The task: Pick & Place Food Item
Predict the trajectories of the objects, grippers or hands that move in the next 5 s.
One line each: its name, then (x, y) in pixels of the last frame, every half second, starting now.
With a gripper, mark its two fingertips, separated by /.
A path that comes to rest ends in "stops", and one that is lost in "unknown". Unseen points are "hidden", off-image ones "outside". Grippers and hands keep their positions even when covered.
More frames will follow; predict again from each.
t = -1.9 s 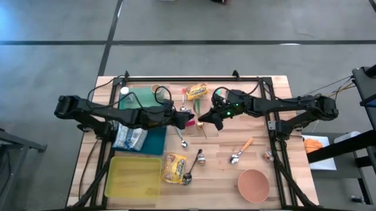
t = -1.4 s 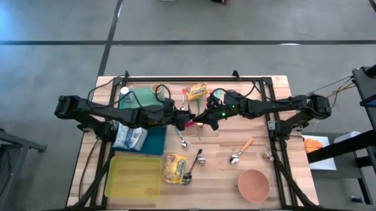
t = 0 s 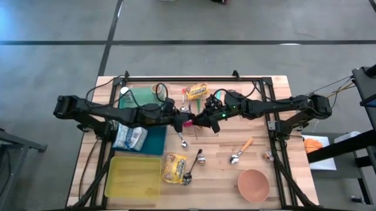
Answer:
long silver spoon: (193, 121) (177, 130) (160, 157) (143, 162) (131, 165) (132, 165) (136, 166) stops
robot's left gripper: (194, 115)/(195, 116) (180, 124)/(180, 125) (163, 156)/(163, 156) (141, 170)/(140, 171) (134, 166)/(134, 167) (136, 166)/(136, 166) (140, 164)/(140, 165) (141, 162)/(140, 165) (139, 167)/(138, 170) (141, 167)/(140, 171) (144, 163)/(143, 167)
robot's right gripper: (192, 123)/(192, 120) (197, 126)/(197, 121) (199, 126)/(199, 122) (199, 125)/(200, 121) (201, 128)/(203, 125) (209, 136)/(213, 134) (219, 141)/(223, 137) (221, 140)/(225, 136) (229, 143)/(234, 139) (246, 147)/(252, 143) (257, 153)/(264, 149)

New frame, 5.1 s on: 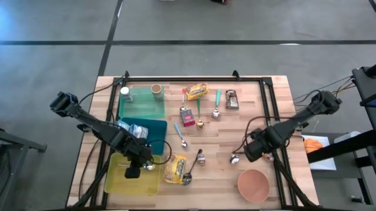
small spice jar: (268, 156) (268, 156) (268, 156) (268, 156) (268, 156) (268, 156) hidden hidden hidden hidden (224, 121)
robot's left gripper: (144, 163)/(143, 167) (144, 163)/(143, 166) (144, 163)/(143, 166) (144, 162)/(144, 166) (144, 162)/(144, 165) (144, 162)/(144, 165) (144, 163)/(143, 166) (144, 162)/(144, 166) (144, 162)/(144, 165) (152, 153)/(152, 157) (173, 127)/(175, 129)
robot's right gripper: (259, 154)/(266, 151) (262, 157)/(269, 154) (263, 159)/(270, 156) (262, 162)/(269, 158) (261, 158)/(268, 155) (263, 157)/(270, 154) (265, 157)/(272, 154) (264, 157)/(270, 154) (251, 157)/(257, 154) (235, 145)/(240, 144) (224, 123)/(227, 124)

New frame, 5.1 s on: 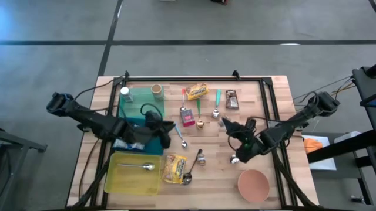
small spice jar: (224, 121) (213, 106) (200, 101) (193, 102) (190, 103) (190, 103) (189, 104) (189, 104) (189, 104) (189, 103) (191, 99)
robot's left gripper: (174, 122)/(176, 124) (178, 108)/(183, 116) (182, 102)/(189, 117) (182, 105)/(188, 120) (182, 105)/(188, 121) (182, 105)/(188, 121) (182, 106)/(188, 121) (182, 106)/(188, 121) (182, 106)/(188, 121) (182, 106)/(188, 121) (176, 97)/(185, 110)
robot's right gripper: (223, 119)/(226, 120) (212, 104)/(214, 105) (200, 99)/(202, 99) (192, 100)/(194, 101) (191, 101)/(193, 101) (191, 101)/(192, 101) (190, 102)/(191, 102) (190, 102)/(191, 102) (190, 103)/(191, 103) (190, 102)/(191, 102) (192, 98)/(193, 99)

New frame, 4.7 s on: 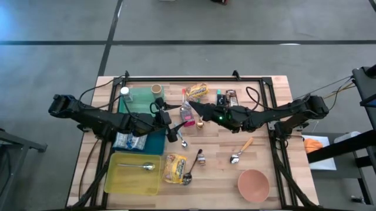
small spice jar: (189, 103) (192, 96) (191, 95) (190, 94) (189, 93) (188, 92) (187, 90) (188, 93) (188, 96) (187, 96) (183, 96)
robot's left gripper: (182, 106)/(188, 121) (176, 95)/(186, 108) (181, 90)/(191, 104) (186, 92)/(195, 107) (187, 94)/(193, 103) (187, 92)/(193, 101) (186, 92)/(191, 99) (186, 92)/(191, 99) (187, 95)/(191, 101) (184, 94)/(187, 100) (180, 97)/(183, 103)
robot's right gripper: (190, 102)/(191, 102) (192, 95)/(193, 96) (191, 93)/(192, 95) (190, 93)/(190, 95) (189, 94)/(189, 96) (189, 94)/(188, 96) stops

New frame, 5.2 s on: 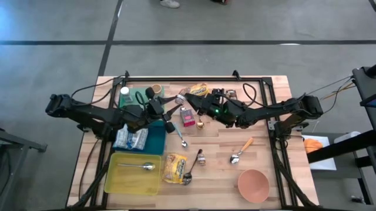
small spice jar: (182, 97) (173, 96) (165, 96) (158, 98) (154, 101) hidden hidden hidden hidden hidden (157, 108)
robot's left gripper: (178, 98)/(182, 104) (172, 98)/(175, 103) (161, 96)/(165, 100) (155, 98)/(159, 101) (152, 102)/(156, 104) (151, 103)/(155, 104) (151, 107)/(155, 108) (155, 104)/(159, 104) (154, 104)/(158, 104) (157, 108)/(160, 107) (156, 108)/(160, 108)
robot's right gripper: (186, 94)/(186, 97) (186, 94)/(186, 97) (186, 95)/(186, 97) (185, 97)/(185, 99) (185, 101)/(187, 101) (210, 98)/(215, 96) (225, 96)/(229, 92) (228, 97)/(232, 93) (234, 94)/(237, 90) stops

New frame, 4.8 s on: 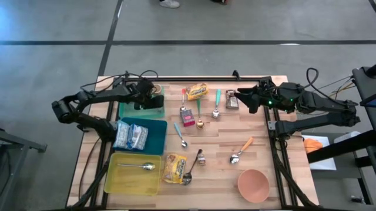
robot's right gripper: (233, 94)/(237, 90) (233, 94)/(237, 90) (233, 95)/(236, 91) (233, 95)/(237, 91) (236, 99)/(243, 96) (235, 111)/(240, 103) (229, 117)/(233, 109) (229, 115)/(233, 107) (228, 112)/(232, 104) (230, 108)/(231, 106) (230, 108)/(230, 108)

